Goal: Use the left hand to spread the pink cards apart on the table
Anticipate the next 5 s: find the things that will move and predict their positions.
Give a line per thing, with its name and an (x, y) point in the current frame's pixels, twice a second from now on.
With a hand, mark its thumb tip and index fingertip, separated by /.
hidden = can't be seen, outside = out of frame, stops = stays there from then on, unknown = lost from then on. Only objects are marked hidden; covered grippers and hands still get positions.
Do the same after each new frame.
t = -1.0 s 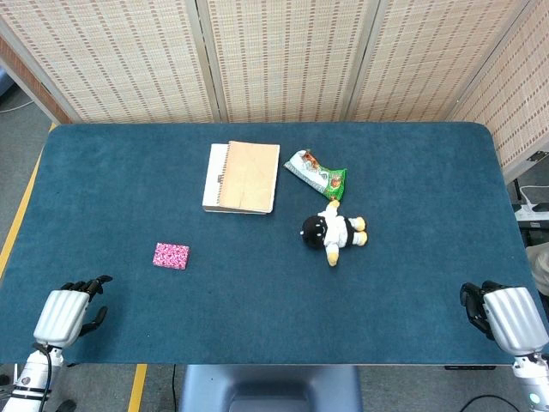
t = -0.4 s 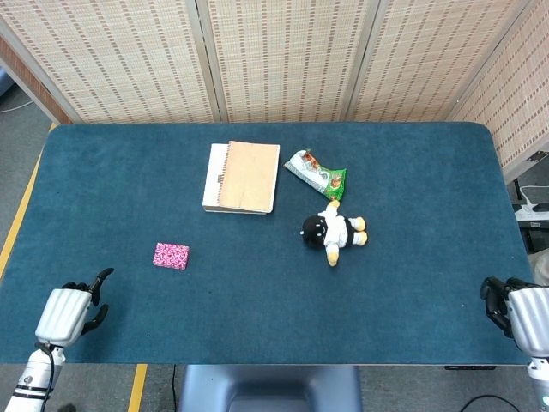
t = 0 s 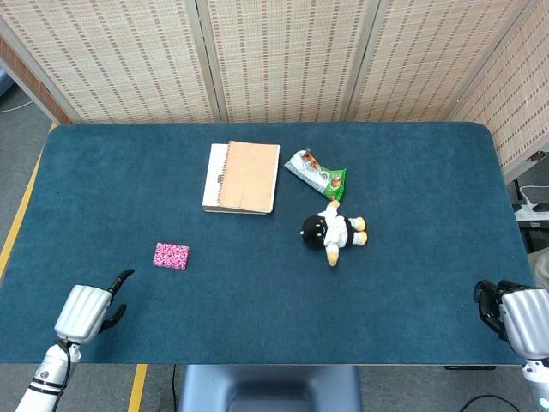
pink patterned card: (171, 256) (171, 256) (171, 256) (171, 256) (171, 256) (171, 256) (171, 256) (171, 257) (169, 258) (139, 260) (118, 263)
left robot hand: (124, 305)/(134, 270) (147, 289)/(158, 256) (159, 277)/(160, 245) (166, 274)/(166, 242) (174, 272)/(174, 238) (172, 271)/(171, 238) (165, 270)/(167, 239) (164, 271)/(165, 240) (161, 273)/(163, 240) (132, 275)/(132, 242) (112, 277)/(110, 245)
right robot hand: (480, 298)/(475, 300) (474, 300)/(469, 302) (474, 300)/(468, 302) stops

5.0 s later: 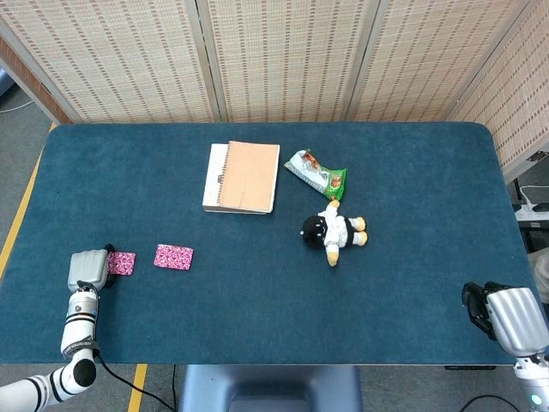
pink patterned card: (173, 257) (173, 257) (173, 257) (173, 257) (173, 257) (174, 258) (174, 260) (159, 265) (121, 285) (110, 290) (112, 289)
left robot hand: (112, 277)/(110, 245) (116, 279)/(116, 241) (148, 279)/(152, 243) (172, 277)/(177, 241) (172, 274)/(177, 242) (173, 273)/(176, 241) (172, 274)/(175, 242) (157, 281)/(160, 248) (118, 299)/(120, 267) (109, 305)/(109, 273) (115, 301)/(114, 269)

